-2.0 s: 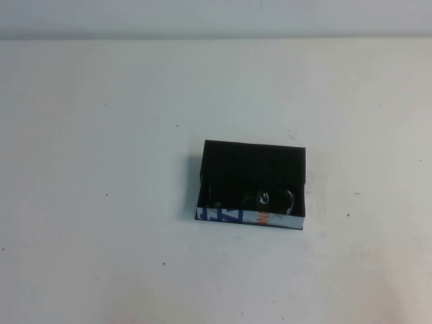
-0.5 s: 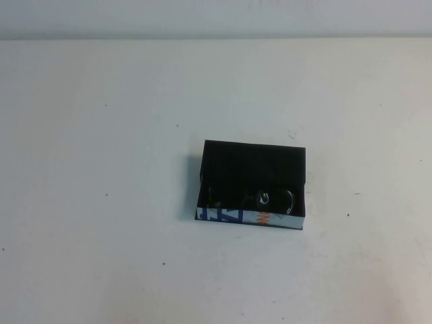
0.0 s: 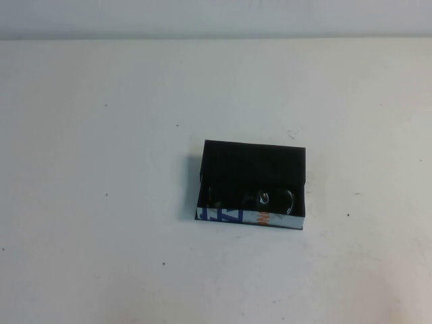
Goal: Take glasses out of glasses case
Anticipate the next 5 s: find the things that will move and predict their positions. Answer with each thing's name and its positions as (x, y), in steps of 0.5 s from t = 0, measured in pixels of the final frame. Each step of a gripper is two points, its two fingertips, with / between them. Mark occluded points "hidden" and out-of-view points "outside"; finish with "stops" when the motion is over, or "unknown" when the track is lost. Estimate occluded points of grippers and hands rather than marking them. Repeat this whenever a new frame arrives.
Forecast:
black robot gripper: outside outside outside outside (383, 161)/(421, 190) (326, 190)/(335, 194) (285, 209)/(277, 197) (268, 212)/(263, 200) (261, 214)/(257, 202) (260, 216)/(256, 204) (258, 222)/(252, 207)

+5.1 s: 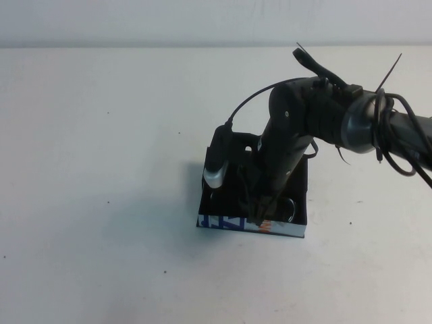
black-framed glasses: (253, 208) (277, 188) (317, 156) (394, 219) (400, 238) (388, 246) (389, 242) stops
black robot gripper: (257, 223)/(252, 207) (277, 198)/(270, 183) (310, 156)/(300, 140) (386, 216)/(379, 198) (396, 232)/(390, 214) (393, 236)/(383, 215) outside outside outside outside outside

